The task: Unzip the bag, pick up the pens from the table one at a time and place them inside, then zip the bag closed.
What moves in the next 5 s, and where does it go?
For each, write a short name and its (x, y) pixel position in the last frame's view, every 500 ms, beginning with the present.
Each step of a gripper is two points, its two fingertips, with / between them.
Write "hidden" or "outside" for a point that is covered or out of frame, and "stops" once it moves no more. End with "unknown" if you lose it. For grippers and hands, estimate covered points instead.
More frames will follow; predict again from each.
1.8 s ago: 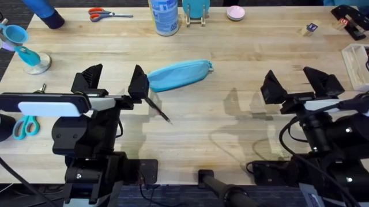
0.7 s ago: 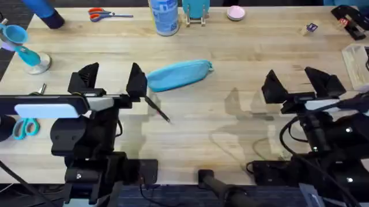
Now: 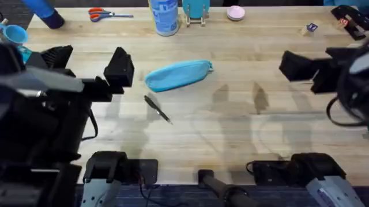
robot's left gripper: (71, 47)/(115, 47) (84, 36)/(126, 44) (110, 37)/(146, 61) (116, 38)/(149, 66) (111, 46)/(142, 74) (107, 52)/(133, 76) (125, 59)/(141, 82) (132, 59)/(146, 81) (143, 63)/(154, 84) (151, 66)/(159, 84) (155, 74)/(155, 75)
robot's right gripper: (289, 51)/(327, 49) (271, 41)/(302, 39) (269, 42)/(300, 39) (269, 42)/(300, 39) (269, 41)/(300, 39) (269, 42)/(300, 39) (269, 43)/(299, 40) (268, 46)/(298, 43) stops

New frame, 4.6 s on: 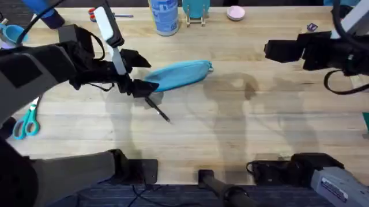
robot's left gripper: (151, 67)/(159, 83) (155, 74)/(155, 75) stops
robot's right gripper: (268, 46)/(298, 43) (268, 46)/(298, 43) (273, 32)/(305, 29) (263, 9)/(289, 3) (261, 25)/(286, 6) (270, 24)/(285, 12) (261, 31)/(265, 17) (244, 48)/(246, 25) (238, 59)/(239, 34) stops

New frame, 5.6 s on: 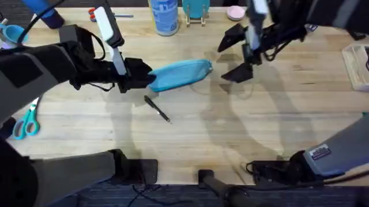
robot's right gripper: (222, 75)/(219, 51) (210, 80)/(206, 58) (208, 75)/(206, 63) (208, 69)/(207, 69) (208, 69)/(208, 69) (211, 65)/(211, 65) (214, 58)/(214, 58) (214, 57)/(214, 57) (204, 56)/(204, 56) (192, 54)/(192, 54) (175, 56)/(175, 56)

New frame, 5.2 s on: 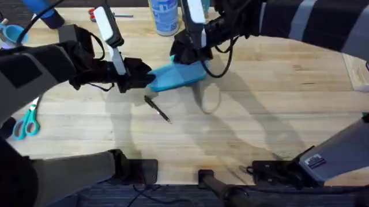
robot's left gripper: (155, 75)/(155, 75) (155, 75)/(155, 75) (155, 75)/(155, 75) (155, 75)/(155, 75) (155, 75)/(155, 75) (151, 66)/(161, 87) (145, 68)/(156, 89) (123, 57)/(141, 82) (117, 60)/(142, 86) stops
robot's right gripper: (171, 57)/(171, 57) (157, 65)/(157, 65) (151, 68)/(151, 68) (157, 78)/(150, 48) (175, 61)/(172, 28) (175, 61)/(173, 29) (176, 64)/(174, 33) (177, 65)/(174, 34) (177, 65)/(174, 34) (176, 50)/(176, 49) (185, 43)/(185, 43)

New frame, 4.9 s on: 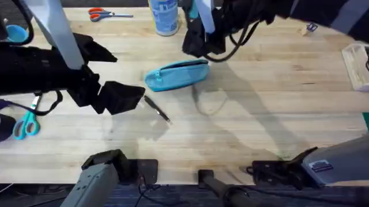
robot's right gripper: (182, 49)/(182, 49) (180, 39)/(180, 39) (185, 48)/(185, 48) (191, 36)/(191, 36) (189, 43)/(189, 43) (187, 55)/(187, 55) (186, 63)/(186, 63) (183, 63)/(183, 63) (183, 70)/(184, 70) (182, 84)/(184, 62) (182, 83)/(185, 61)

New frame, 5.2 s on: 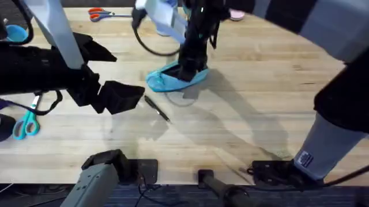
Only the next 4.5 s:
robot's left gripper: (117, 60)/(142, 85) (118, 59)/(143, 85) (120, 58)/(145, 83) (120, 61)/(147, 81) (110, 71)/(141, 71) (112, 85)/(138, 67) (116, 92)/(142, 72) (122, 93)/(150, 75) (136, 105)/(161, 90) (140, 106)/(163, 92)
robot's right gripper: (182, 76)/(185, 53) (183, 58)/(190, 28) (203, 29)/(222, 1) (236, 32)/(262, 5) (244, 43)/(271, 19) stops

